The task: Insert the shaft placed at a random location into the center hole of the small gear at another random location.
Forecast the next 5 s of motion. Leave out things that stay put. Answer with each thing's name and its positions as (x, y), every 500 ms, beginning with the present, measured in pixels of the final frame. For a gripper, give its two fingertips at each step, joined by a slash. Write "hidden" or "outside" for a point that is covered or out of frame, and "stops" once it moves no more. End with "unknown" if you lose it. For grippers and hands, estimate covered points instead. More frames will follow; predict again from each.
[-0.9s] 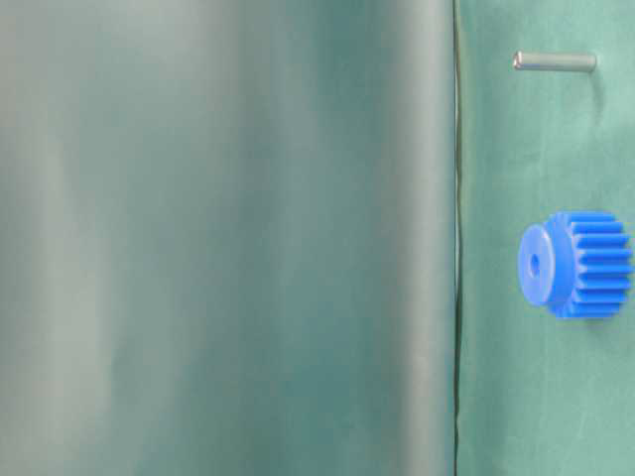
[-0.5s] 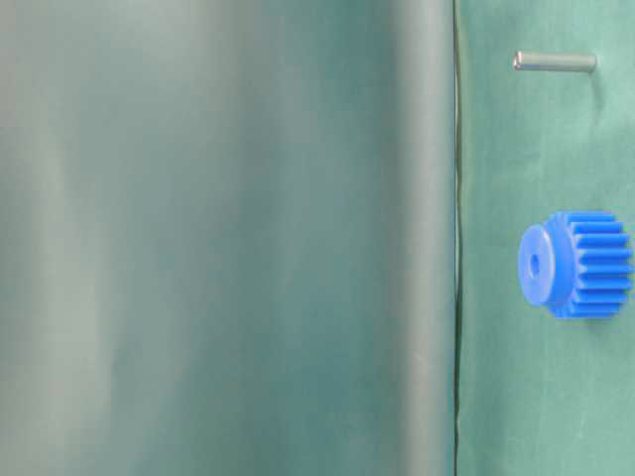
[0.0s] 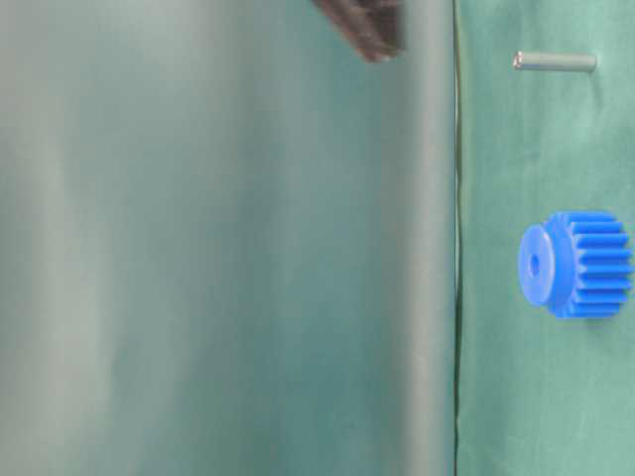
silver metal shaft: (555, 61) (555, 61) (555, 61) (539, 62) (480, 64) (452, 79) (461, 167) (471, 255) (459, 275) (442, 277) (429, 279)
black robot gripper: (396, 52)/(376, 59) (516, 76)/(485, 76) (525, 76)/(506, 76) (507, 77)/(496, 77) (443, 77)/(435, 77) (414, 95)/(407, 95) (423, 185)/(416, 183) (433, 275)/(425, 272) (421, 294)/(414, 292) (405, 297)/(398, 294) (392, 298)/(385, 297)

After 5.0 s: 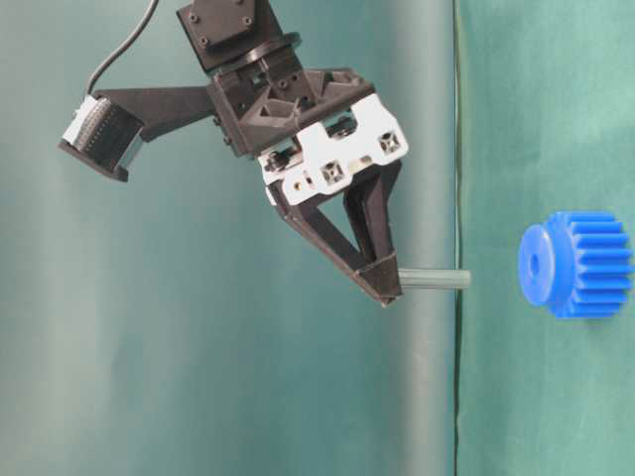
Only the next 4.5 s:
silver metal shaft: (429, 279) (467, 273) (505, 266) (537, 266) (558, 265) stops
black robot gripper: (392, 298)/(385, 297) (430, 293)/(422, 291) (468, 288)/(458, 286) (501, 288)/(491, 286) (524, 286)/(513, 284) (535, 286)/(507, 279) (486, 291)/(452, 278) (410, 219)/(379, 214) (356, 69)/(333, 83) (363, 41)/(340, 59)

